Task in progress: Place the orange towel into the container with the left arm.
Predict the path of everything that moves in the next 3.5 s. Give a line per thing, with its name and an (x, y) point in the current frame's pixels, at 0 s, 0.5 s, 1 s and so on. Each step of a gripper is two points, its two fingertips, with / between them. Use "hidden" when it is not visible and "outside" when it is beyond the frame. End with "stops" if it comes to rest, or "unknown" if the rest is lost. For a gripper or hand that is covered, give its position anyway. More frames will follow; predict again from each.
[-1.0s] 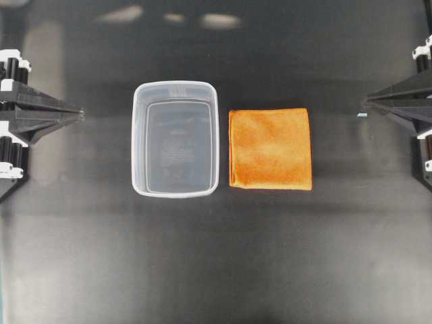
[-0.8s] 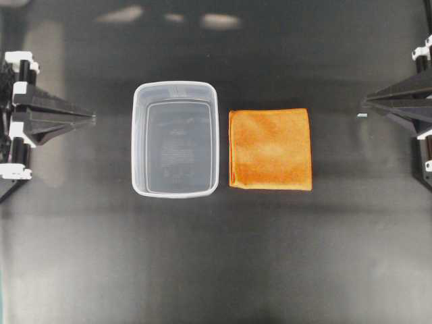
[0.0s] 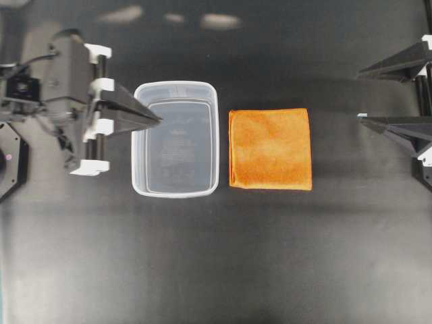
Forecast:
orange towel: (271, 149) (271, 149) (271, 149) (271, 149) (269, 152) (254, 153) (223, 140) (192, 127)
robot's left gripper: (157, 116)/(157, 121) (214, 97)/(216, 141) (274, 112)/(273, 159) (279, 130)/(275, 171) (275, 142)/(273, 167) (283, 147)/(282, 153) (227, 100)/(227, 109) (183, 107)/(183, 115)
robot's right gripper: (367, 127)/(361, 71) (380, 123)/(373, 67) (394, 119)/(386, 62) (405, 117)/(396, 60) stops

